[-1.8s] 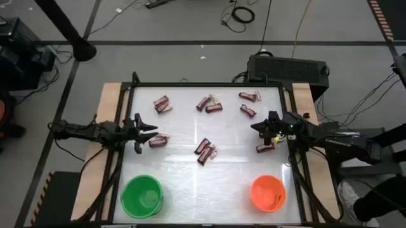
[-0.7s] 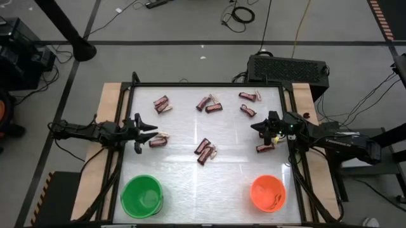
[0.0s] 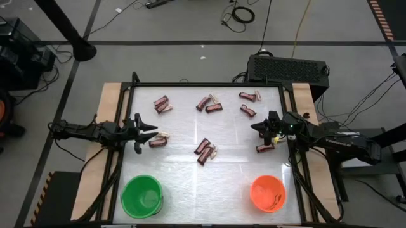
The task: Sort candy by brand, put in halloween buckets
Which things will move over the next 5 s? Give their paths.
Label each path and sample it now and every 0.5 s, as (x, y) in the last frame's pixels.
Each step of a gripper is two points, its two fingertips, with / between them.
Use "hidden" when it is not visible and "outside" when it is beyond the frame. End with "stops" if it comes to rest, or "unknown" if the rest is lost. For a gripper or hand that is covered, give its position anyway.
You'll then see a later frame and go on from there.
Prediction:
robot's left gripper: (158, 129)/(159, 134) (158, 129)/(159, 134) (158, 129)/(159, 134) (158, 125)/(158, 131) (149, 111)/(149, 115) (161, 117)/(163, 123) (189, 130)/(190, 136) (200, 147)/(199, 153) (199, 148)/(199, 153) (196, 148)/(196, 154) (197, 151)/(196, 156)
robot's right gripper: (250, 126)/(250, 126) (250, 126)/(250, 126) (250, 126)/(250, 126) (251, 114)/(251, 114) (238, 114)/(238, 114) (210, 126)/(210, 126) (213, 139)/(213, 139) (218, 147)/(218, 147) (218, 147)/(218, 147) (217, 144)/(217, 144) (216, 143)/(216, 143)

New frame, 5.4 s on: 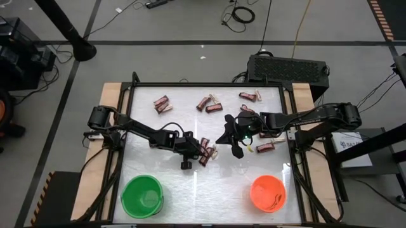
brown wrapped candy bar: (203, 146) (207, 141) (207, 141) (207, 141) (205, 140) (189, 149) (164, 168) (139, 189) (147, 196) (150, 199) (150, 199)
robot's left gripper: (197, 153)/(197, 154) (197, 148)/(197, 148) (199, 145)/(200, 150) (202, 143)/(205, 151) (201, 144)/(201, 145) (186, 143)/(186, 143) (155, 176)/(155, 176) (129, 188)/(129, 188) (134, 183)/(133, 186) (163, 141)/(163, 142) (157, 105)/(158, 106)
robot's right gripper: (215, 142)/(215, 142) (216, 143)/(216, 143) (216, 143)/(216, 143) (216, 143)/(216, 143) (216, 142)/(216, 142) (215, 137)/(215, 137) (213, 128)/(213, 128) (210, 125)/(210, 125) (208, 124)/(208, 124) (208, 126)/(208, 126) (210, 128)/(210, 128)

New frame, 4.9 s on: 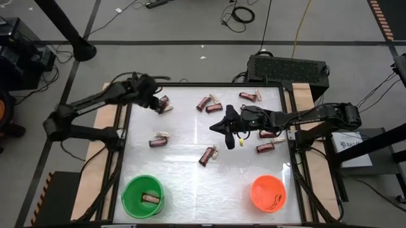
brown wrapped candy bar: (162, 107) (162, 107) (162, 107) (162, 107) (162, 106) (159, 125) (154, 149) (143, 171) (134, 190) (148, 197) (147, 197)
robot's left gripper: (158, 104)/(159, 104) (156, 105)/(159, 108) (156, 106)/(162, 111) (156, 108)/(162, 112) (158, 109)/(160, 111) (165, 116)/(165, 116) (151, 153)/(151, 153) (130, 184)/(130, 184) (127, 194)/(126, 195) (129, 192)/(128, 196) (159, 154)/(159, 158)
robot's right gripper: (210, 128)/(210, 128) (210, 120)/(210, 120) (210, 118)/(210, 118) (210, 118)/(210, 118) (211, 119)/(211, 119) (211, 119)/(211, 119) (211, 118)/(211, 118) stops

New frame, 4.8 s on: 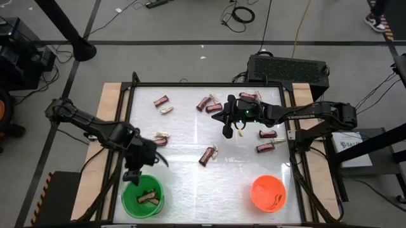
brown wrapped candy bar: (214, 108) (214, 108) (214, 108) (214, 108) (214, 108) (214, 108) (213, 108) (206, 109) (195, 117) (184, 133) (182, 137)
robot's left gripper: (139, 180)/(139, 184) (187, 111)/(188, 116) (206, 103)/(207, 108) (211, 105)/(212, 111) (211, 101)/(212, 110) (209, 102)/(209, 109) (208, 105)/(208, 107) (200, 104)/(200, 104) (180, 117)/(180, 117) (159, 133)/(159, 133) (174, 134)/(174, 134)
robot's right gripper: (211, 116)/(211, 116) (209, 119)/(209, 119) (209, 133)/(209, 133) (209, 135)/(209, 135) (209, 135)/(209, 135) (209, 135)/(209, 135) (210, 137)/(210, 137) (212, 134)/(212, 134) (215, 134)/(215, 134) (214, 134)/(214, 134) (217, 155)/(217, 155)

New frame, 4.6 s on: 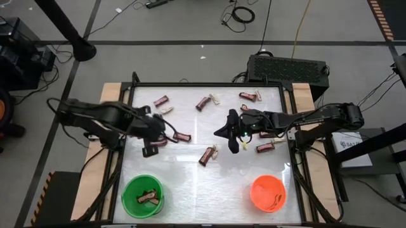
brown wrapped candy bar: (182, 137) (182, 137) (182, 137) (182, 137) (182, 136) (181, 134) (170, 139) (148, 165) (130, 192) (136, 205) (149, 203)
robot's left gripper: (159, 133)/(159, 133) (175, 133)/(175, 133) (176, 129)/(176, 129) (176, 128)/(176, 136) (176, 132)/(174, 140) (177, 135)/(177, 136) (174, 140)/(174, 140) (144, 175)/(144, 175) (124, 204)/(124, 204) (131, 211)/(131, 212) (137, 203)/(138, 206)
robot's right gripper: (214, 135)/(214, 135) (218, 159)/(218, 159) (220, 163)/(220, 163) (223, 166)/(223, 166) (224, 166)/(224, 166) (224, 166)/(224, 166) (223, 164)/(223, 164) (219, 141)/(219, 141) (215, 123)/(215, 123) (215, 121)/(215, 121) (214, 130)/(214, 130)

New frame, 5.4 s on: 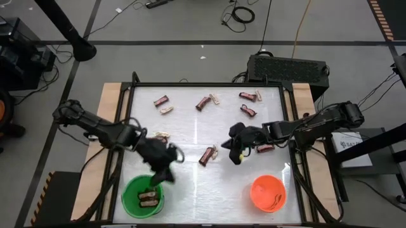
brown wrapped candy bar: hidden hidden hidden hidden (260, 135) (242, 138) (226, 143) (226, 150) stops
robot's left gripper: (178, 177)/(178, 180) (209, 136)/(210, 139) (211, 137)/(213, 142) (206, 139)/(208, 144) (205, 139)/(207, 145) (204, 138)/(206, 144) (214, 137)/(214, 145) (218, 136)/(219, 144) (219, 139)/(219, 148) stops
robot's right gripper: (223, 147)/(223, 147) (258, 133)/(258, 133) (257, 124)/(264, 121) (257, 133)/(264, 129) (261, 133)/(261, 133) (238, 131)/(238, 131) (224, 144)/(224, 144) (225, 149)/(225, 149) stops

